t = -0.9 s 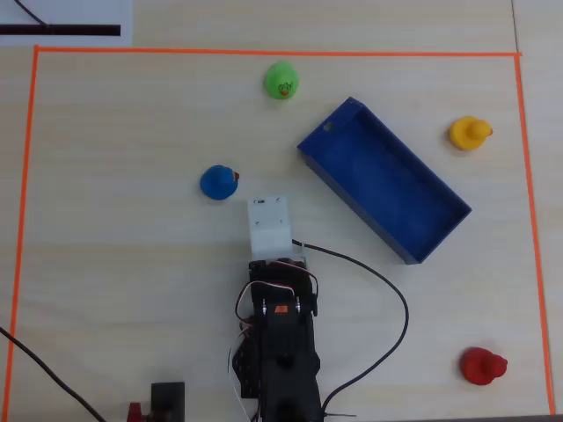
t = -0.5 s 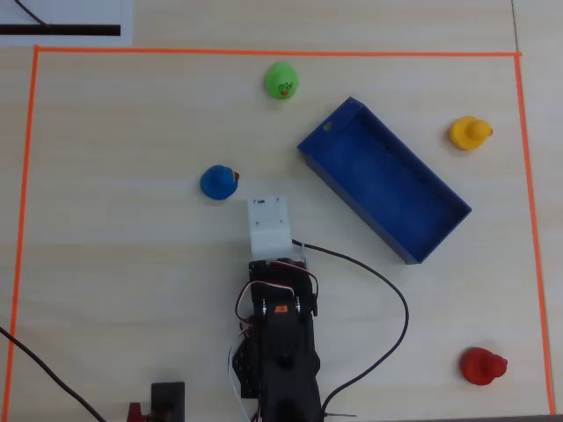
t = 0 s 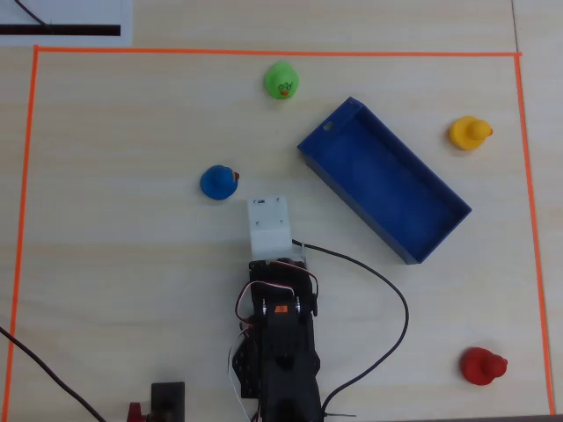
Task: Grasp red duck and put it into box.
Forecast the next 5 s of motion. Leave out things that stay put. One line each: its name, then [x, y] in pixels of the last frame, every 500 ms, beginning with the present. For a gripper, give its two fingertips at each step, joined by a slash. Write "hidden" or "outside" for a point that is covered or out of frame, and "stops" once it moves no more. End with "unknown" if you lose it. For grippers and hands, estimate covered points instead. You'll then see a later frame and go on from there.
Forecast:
gripper: [277, 263]/[269, 263] [277, 263]/[269, 263] [277, 263]/[272, 263] [276, 263]/[273, 263] [285, 234]/[285, 234] [385, 154]/[380, 151] [541, 271]/[533, 251] [538, 406]/[535, 367] [523, 405]/[516, 362] [508, 405]/[498, 363] [501, 396]/[499, 388]

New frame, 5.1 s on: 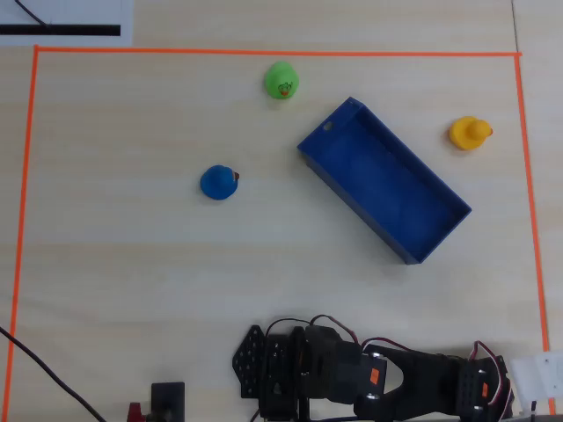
red rubber duck: hidden hidden [454, 240] [418, 213] [405, 203] hidden hidden [404, 207] stops
gripper: [500, 394]/[498, 386] [504, 340]/[502, 332] [476, 249]/[472, 241] [445, 206]/[439, 200] [425, 197]/[419, 192] [426, 195]/[409, 181] [423, 198]/[409, 185] [310, 211]/[310, 211] [278, 254]/[278, 254] [273, 262]/[273, 262] [273, 264]/[273, 264]

